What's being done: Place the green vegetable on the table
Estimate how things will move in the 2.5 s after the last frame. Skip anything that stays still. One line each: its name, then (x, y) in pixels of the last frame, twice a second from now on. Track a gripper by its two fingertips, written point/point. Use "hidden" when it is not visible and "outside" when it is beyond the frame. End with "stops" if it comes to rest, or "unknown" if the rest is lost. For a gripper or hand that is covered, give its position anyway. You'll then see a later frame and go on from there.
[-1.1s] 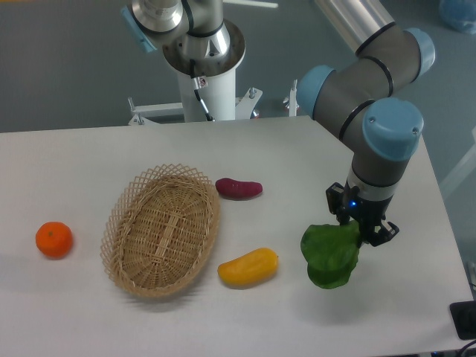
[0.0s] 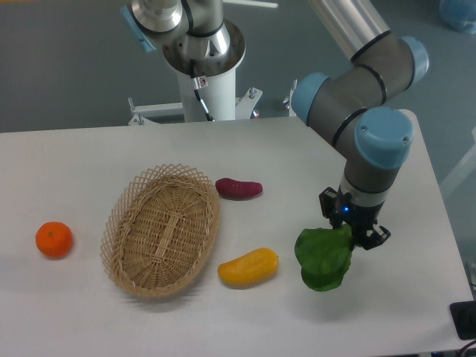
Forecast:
green bok choy: (329, 253) (311, 261) (297, 270) (292, 277) stops
gripper: (355, 247)/(337, 232) (335, 261)/(317, 247) (321, 260)/(304, 246) (330, 270)/(298, 244) (346, 280)/(311, 252) (374, 270)/(336, 240)

